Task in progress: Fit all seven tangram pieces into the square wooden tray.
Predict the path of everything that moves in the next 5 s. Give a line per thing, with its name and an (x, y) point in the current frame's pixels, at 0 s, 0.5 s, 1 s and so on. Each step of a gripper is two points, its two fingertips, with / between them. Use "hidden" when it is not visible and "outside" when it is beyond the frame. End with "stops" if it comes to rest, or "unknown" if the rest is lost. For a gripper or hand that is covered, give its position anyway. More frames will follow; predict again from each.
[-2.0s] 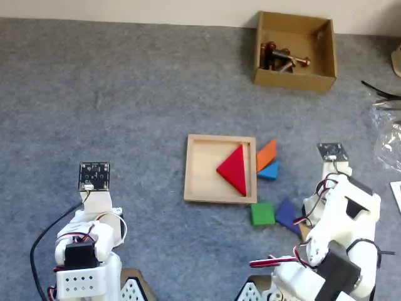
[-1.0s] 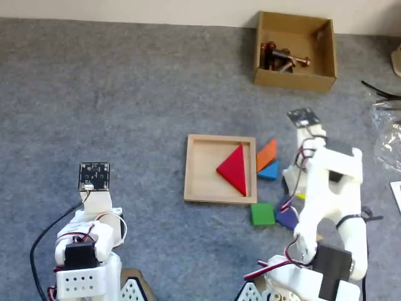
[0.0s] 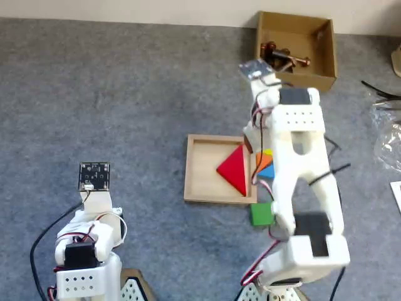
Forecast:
yellow large triangle: (276, 148) (250, 134) (229, 139) (221, 145) (220, 147) (218, 150) (212, 154) (217, 152) (222, 151) (222, 151) (217, 149)
right gripper: (263, 149)/(285, 140) (241, 138)/(259, 124) (223, 147)/(236, 128) (216, 156)/(224, 134) (216, 157)/(223, 136) (214, 160)/(221, 138) (208, 164)/(216, 142) (213, 162)/(221, 140) (218, 161)/(226, 139) (217, 162)/(225, 140) (212, 160)/(221, 138)

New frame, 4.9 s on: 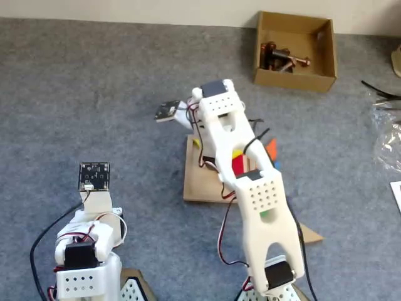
yellow large triangle: (217, 150) (214, 145) (212, 144) (212, 143) (212, 143) (212, 143) (213, 143) (213, 144) (213, 144) (213, 144) hidden
square wooden tray: (220, 169) (215, 166) stops
right gripper: (213, 161)/(221, 139) (209, 156)/(218, 135) (207, 155)/(217, 133) (206, 154)/(218, 132) (205, 154)/(219, 130) (202, 148)/(219, 127) (199, 139)/(218, 123) (203, 141)/(221, 129) (212, 150)/(225, 142) (212, 159)/(223, 152) (207, 164)/(216, 157)

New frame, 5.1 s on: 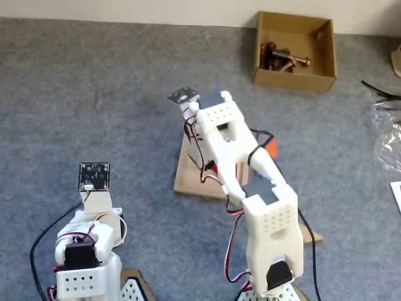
yellow large triangle: hidden (213, 144) hidden hidden hidden (226, 150) (229, 152) (225, 151) (219, 151) stops
red large triangle: (227, 166) (227, 166) (230, 168) (233, 169) (235, 171) (238, 172) stops
square wooden tray: (212, 164) (212, 164) (214, 166) (216, 168) (218, 169) stops
right gripper: (206, 164)/(214, 158) (204, 158)/(213, 152) (209, 159)/(217, 154) (216, 159)/(224, 154) (223, 157)/(230, 153) (230, 156)/(237, 153) (242, 153)/(249, 150) (239, 152)/(246, 150) (223, 156)/(230, 152) (231, 145)/(238, 142) (239, 133)/(246, 130)

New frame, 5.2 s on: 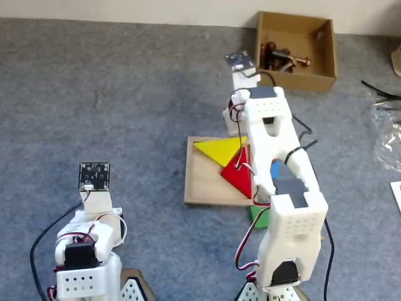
right gripper: (241, 130)/(248, 127) (241, 139)/(248, 136) (252, 138)/(260, 136) (263, 138)/(272, 136) (272, 143)/(283, 143) (276, 149)/(289, 151) (258, 156)/(275, 160) (257, 155)/(275, 162) (258, 155)/(276, 164) (258, 157)/(276, 167) (259, 158)/(277, 168)

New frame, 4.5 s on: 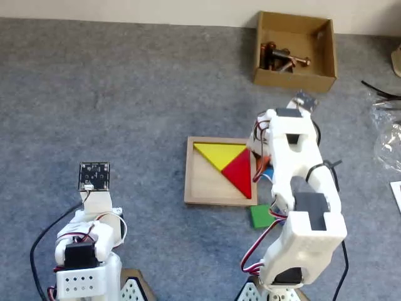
orange parallelogram: (266, 159) (267, 161) (269, 164) (273, 164) (273, 165) (273, 165) (272, 166) (272, 167) (272, 167) (268, 166) (262, 165)
blue small triangle: (271, 174) (272, 176) (275, 179) (278, 181) (279, 183) stops
right gripper: (258, 157)/(276, 167) (259, 158)/(277, 168) (261, 159)/(279, 169) (264, 160)/(284, 168) (265, 163)/(284, 167) (264, 164)/(283, 166) (264, 166)/(281, 166) (264, 166)/(280, 166) (264, 166)/(279, 166) (260, 166)/(275, 165) (254, 165)/(269, 162)

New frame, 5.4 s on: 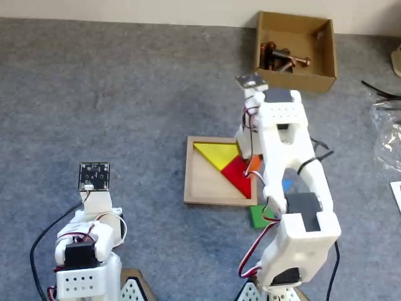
orange parallelogram: (255, 161) (245, 170) (236, 178) (226, 183) (221, 185) (220, 186) (224, 186) stops
right gripper: (247, 161)/(262, 157) (239, 172)/(251, 164) (232, 182)/(240, 171) (222, 188)/(229, 176) (218, 191)/(224, 177) (217, 192)/(223, 179) (221, 191)/(228, 178) (223, 192)/(228, 179) stops

